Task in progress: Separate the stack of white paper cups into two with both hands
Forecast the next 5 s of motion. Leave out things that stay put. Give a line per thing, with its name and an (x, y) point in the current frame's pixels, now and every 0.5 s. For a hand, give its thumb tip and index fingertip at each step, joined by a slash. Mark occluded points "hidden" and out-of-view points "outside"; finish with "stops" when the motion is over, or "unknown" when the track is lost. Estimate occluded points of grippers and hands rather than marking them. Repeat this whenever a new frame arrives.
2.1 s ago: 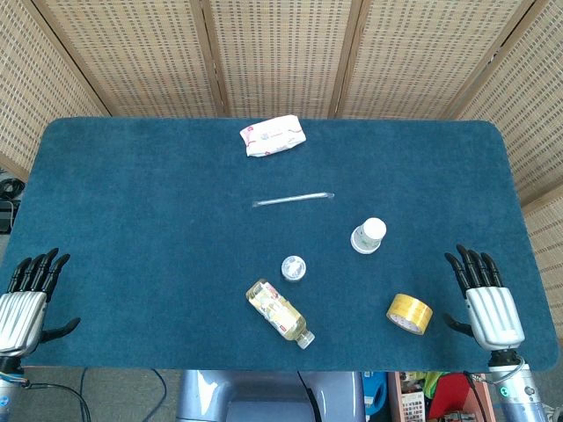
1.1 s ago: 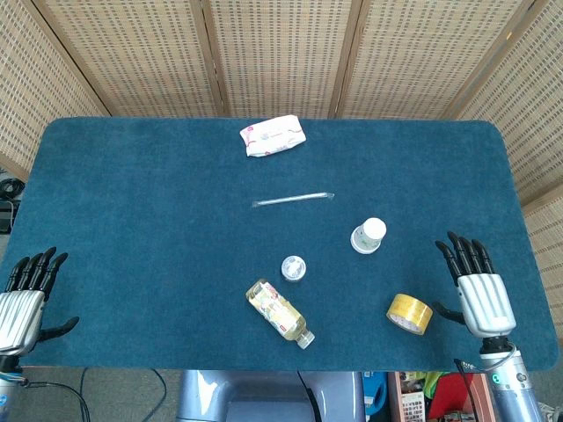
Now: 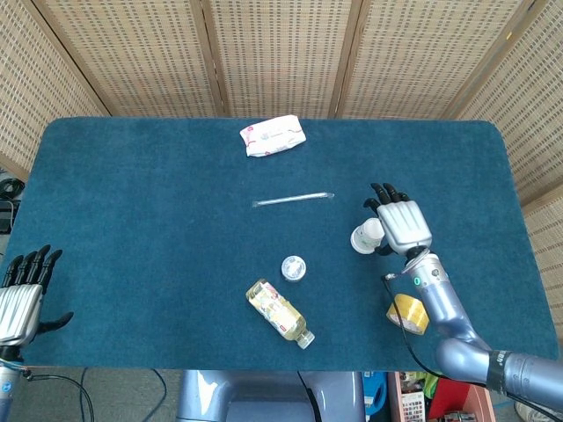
outer white paper cup: (369, 236) (369, 236) (369, 236) (369, 238) (368, 231) (352, 224) (327, 219) (293, 219) (273, 217) stops
inner white paper cup: (368, 237) (368, 237) (368, 237) (368, 239) (366, 232) (349, 224) (323, 219) (289, 220) (269, 218) stops
left robot hand: (72, 312)/(62, 251) (69, 310)/(56, 247) (70, 310)/(58, 248) (70, 309)/(59, 248) (73, 309)/(61, 247) (75, 307)/(63, 245) (78, 306)/(65, 244) (89, 302)/(75, 241) (127, 283)/(108, 223) (175, 259)/(160, 207) (211, 247)/(207, 210)
right robot hand: (376, 250)/(364, 205) (384, 252)/(371, 210) (383, 252)/(372, 212) (379, 252)/(372, 220) (376, 244)/(375, 216) (358, 239)/(363, 209) (334, 236)/(341, 203) (302, 236)/(308, 202) (282, 234)/(287, 199) stops

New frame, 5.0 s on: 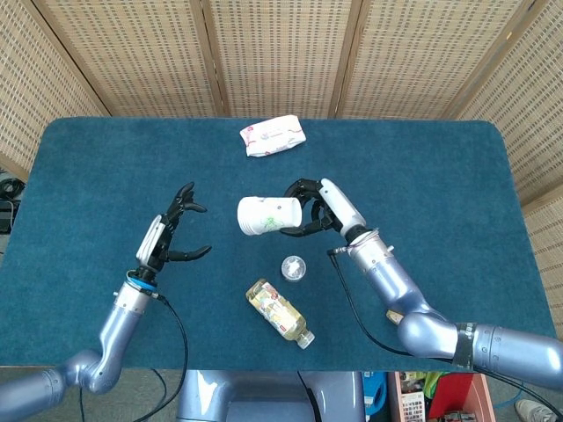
outer white paper cup: (271, 215) (272, 216) (276, 216) (277, 217) (279, 217) (281, 217) (282, 218) (284, 218) (285, 219) (291, 216) (306, 211)
inner white paper cup: (267, 215) (267, 217) (272, 217) (273, 218) (275, 218) (277, 218) (278, 219) (279, 219) (276, 219) (265, 218) (244, 215)
left robot hand: (211, 247)/(207, 210) (226, 249)/(224, 221) (241, 247)/(238, 221) (246, 244)/(243, 220) (251, 241)/(246, 221) (257, 242)/(249, 221) (260, 238)/(251, 218) (261, 236)/(252, 215) (259, 236)/(250, 215) (249, 236)/(240, 216) (233, 237)/(220, 216)
right robot hand: (280, 231)/(285, 196) (281, 232)/(286, 198) (285, 231)/(290, 198) (286, 233)/(291, 199) (288, 233)/(293, 199) (290, 233)/(294, 199) (291, 234)/(295, 200) (292, 234)/(297, 200) (293, 234)/(298, 200) (299, 231)/(304, 198) (313, 226)/(319, 193)

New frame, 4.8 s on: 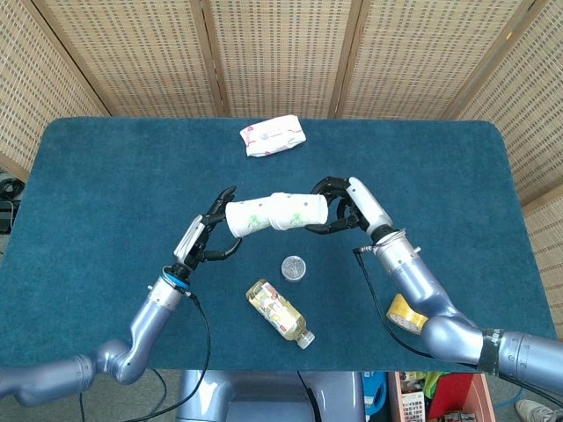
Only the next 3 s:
outer white paper cup: (298, 211) (320, 212) (354, 224) (384, 239) (393, 250) (384, 229) (384, 220)
inner white paper cup: (253, 215) (232, 216) (213, 226) (187, 242) (183, 264) (186, 255) (186, 255)
left robot hand: (241, 237)/(229, 216) (221, 238)/(209, 216) (201, 245)/(194, 226) (175, 258)/(172, 251) (160, 265)/(166, 237) (148, 267)/(144, 218) (107, 296)/(99, 238)
right robot hand: (305, 227)/(311, 193) (327, 228)/(334, 195) (359, 240)/(365, 209) (389, 255)/(393, 225) (400, 266)/(400, 236) (407, 268)/(409, 221) (437, 286)/(444, 228)

